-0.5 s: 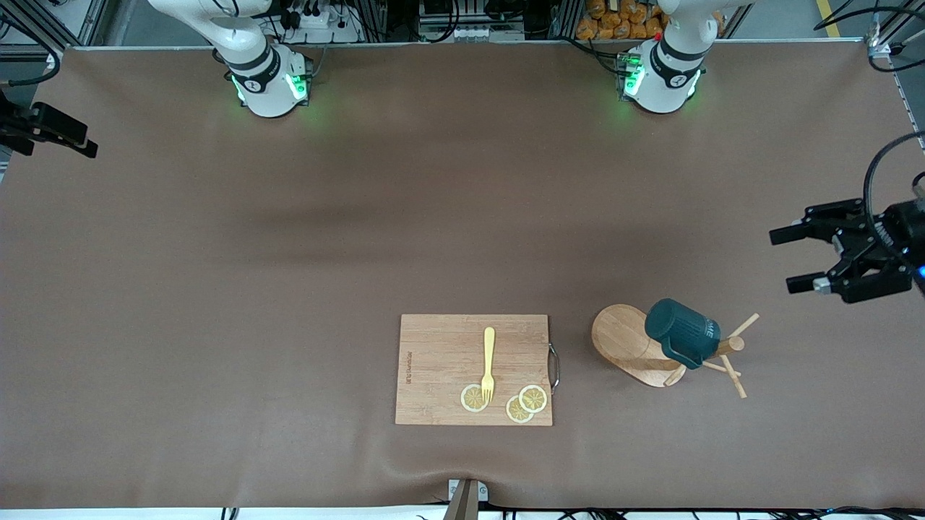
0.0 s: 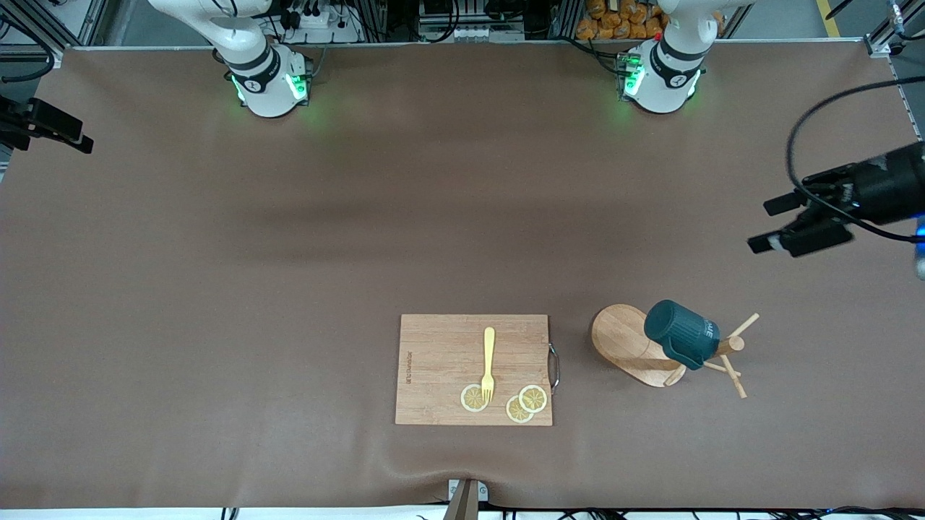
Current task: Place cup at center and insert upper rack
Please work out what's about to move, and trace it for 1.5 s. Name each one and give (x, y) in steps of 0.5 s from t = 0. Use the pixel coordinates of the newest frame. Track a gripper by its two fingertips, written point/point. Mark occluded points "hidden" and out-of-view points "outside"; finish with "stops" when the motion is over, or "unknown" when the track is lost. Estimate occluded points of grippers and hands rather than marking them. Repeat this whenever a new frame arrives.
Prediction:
robot's left gripper: (750, 245)/(764, 210) (759, 210)/(808, 196) (774, 193)/(829, 184) (774, 191)/(830, 183)

